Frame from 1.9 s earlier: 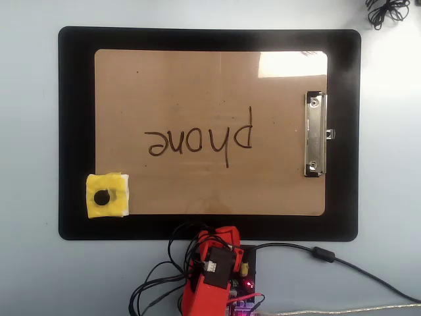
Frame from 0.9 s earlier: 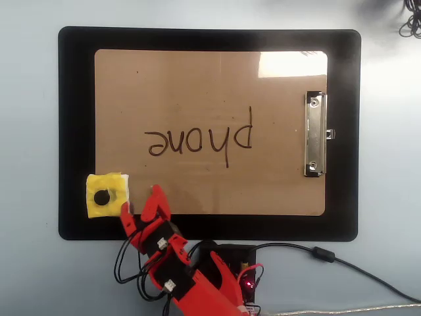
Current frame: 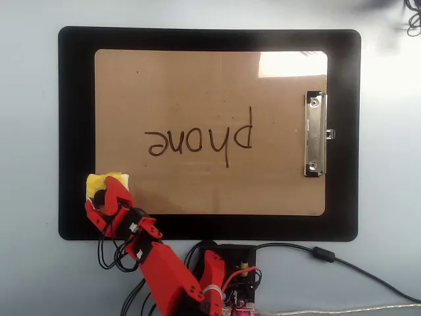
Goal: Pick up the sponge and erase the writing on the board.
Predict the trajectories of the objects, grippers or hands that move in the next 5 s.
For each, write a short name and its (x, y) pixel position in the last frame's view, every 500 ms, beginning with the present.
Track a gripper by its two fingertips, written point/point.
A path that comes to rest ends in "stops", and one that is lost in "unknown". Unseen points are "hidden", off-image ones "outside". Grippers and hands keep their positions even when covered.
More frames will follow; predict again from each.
yellow sponge with black knob: (107, 196) (107, 196) (110, 194) (231, 165) (251, 158) (251, 144) (252, 130) (250, 130) (244, 152) (239, 160) (244, 135)
red robot gripper: (88, 201)/(109, 177) (93, 203)/(111, 179) (96, 200)/(109, 183) (219, 155)/(241, 157) (241, 146)/(262, 149) (243, 132)/(263, 136) (244, 118)/(264, 123) (243, 119)/(262, 123) (238, 141)/(256, 146) (233, 148)/(251, 154) (238, 124)/(256, 128)

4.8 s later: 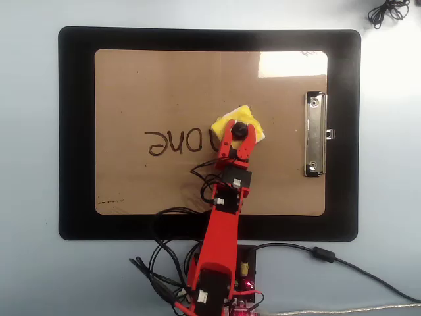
yellow sponge with black knob: (238, 130) (253, 141) (225, 173) (227, 154) (234, 159) (231, 174) (213, 139) (211, 136) (222, 154) (227, 168) (211, 165)
red robot gripper: (232, 120)/(251, 124) (247, 129)/(265, 134) (217, 163)/(236, 166) (221, 142)/(239, 145) (229, 146)/(247, 150) (225, 161)/(242, 165) (206, 125)/(224, 127) (205, 121)/(223, 123) (218, 138)/(232, 140) (225, 151)/(237, 153) (207, 149)/(219, 150)

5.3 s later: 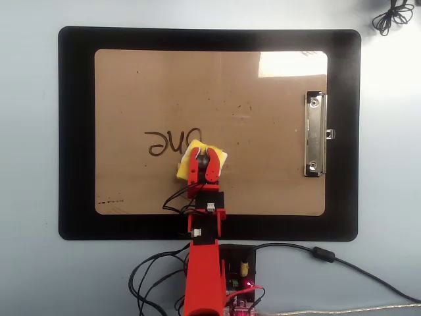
yellow sponge with black knob: (202, 164) (194, 140) (188, 125) (186, 148) (184, 171) (172, 175) (161, 174) (157, 170) (162, 155) (167, 146) (137, 177)
red robot gripper: (197, 147)/(209, 148) (187, 124)/(200, 124) (180, 108)/(192, 107) (177, 132)/(190, 131) (175, 156)/(187, 154) (162, 160)/(174, 157) (150, 160)/(162, 155) (145, 157)/(157, 152) (151, 139)/(163, 136) (156, 129)/(169, 127) (123, 163)/(135, 158)

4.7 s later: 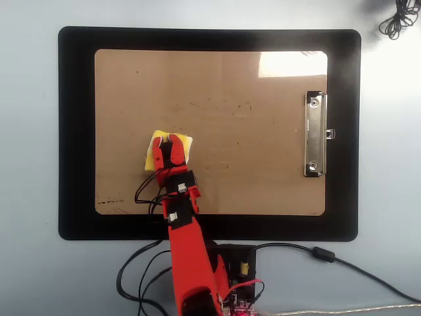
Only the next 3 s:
yellow sponge with black knob: (168, 153) (116, 192) (112, 186) stops
red robot gripper: (158, 137)/(170, 134) (99, 180)/(112, 173) (89, 174)/(112, 161) (157, 201)/(172, 194) (211, 226)/(219, 224) (209, 238)/(216, 237) (209, 238)/(216, 237)

